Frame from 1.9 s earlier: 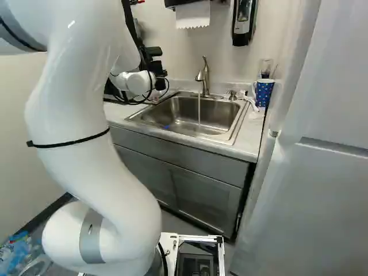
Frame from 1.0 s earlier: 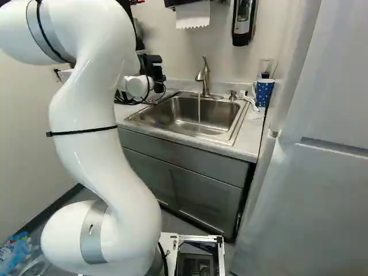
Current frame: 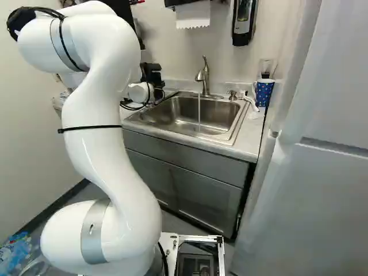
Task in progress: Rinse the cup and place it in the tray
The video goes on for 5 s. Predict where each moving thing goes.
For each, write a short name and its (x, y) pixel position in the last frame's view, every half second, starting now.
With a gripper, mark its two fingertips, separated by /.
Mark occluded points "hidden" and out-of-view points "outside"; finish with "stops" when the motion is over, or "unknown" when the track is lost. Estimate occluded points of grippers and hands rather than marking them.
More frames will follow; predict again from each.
black robot gripper: (150, 82)/(164, 84) (150, 83)/(164, 84) (149, 83)/(164, 85) (147, 82)/(167, 85) (146, 80)/(168, 83) (145, 76)/(167, 78) (144, 71)/(166, 74) (144, 67)/(166, 69) (144, 62)/(166, 64) (146, 60)/(168, 62) (151, 59)/(173, 62)

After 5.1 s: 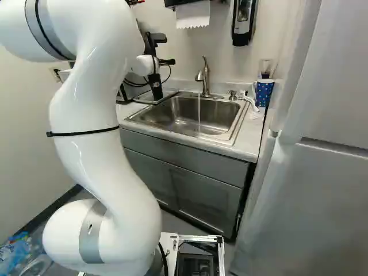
black robot gripper: (152, 59)/(174, 62) (159, 53)/(182, 55) (167, 46)/(189, 48) (174, 44)/(197, 46) (182, 45)/(205, 47) (183, 47)/(206, 49) (182, 49)/(205, 51) (182, 52)/(205, 53) stops

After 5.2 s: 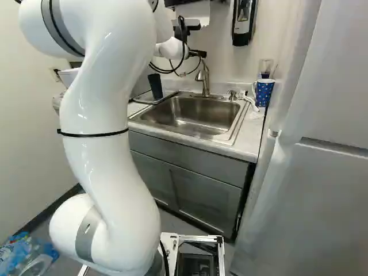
black robot gripper: (183, 53)/(206, 55) (180, 48)/(204, 50) (177, 42)/(202, 44) (174, 45)/(201, 48) (174, 49)/(202, 52) (176, 53)/(205, 56) (178, 58)/(208, 61) (178, 64)/(209, 68) (176, 72)/(209, 77) (175, 80)/(208, 86) (174, 84)/(208, 91)

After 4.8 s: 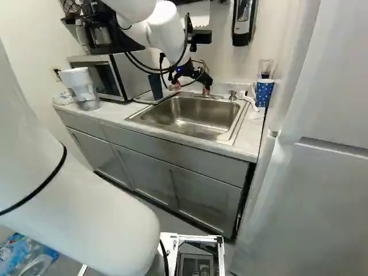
dark plastic cup: (156, 87) (156, 87) (156, 87) (157, 87) (159, 87) (164, 86) (174, 85) (183, 83) (192, 81) (199, 79) (202, 78)
metal faucet handle: (204, 64) (204, 64) (204, 64) (206, 64) (208, 64) (214, 63) (223, 62) (232, 61) (240, 60) (246, 59) (248, 58)

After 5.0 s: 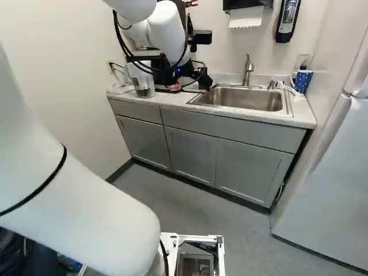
black robot gripper: (174, 84)/(208, 91) (174, 84)/(208, 91) (174, 85)/(208, 91) (173, 88)/(207, 94) (172, 93)/(205, 99) (168, 101)/(201, 106) (162, 110)/(195, 117) (157, 118)/(190, 125) (153, 122)/(187, 130) (151, 125)/(185, 133) (150, 126)/(184, 134)

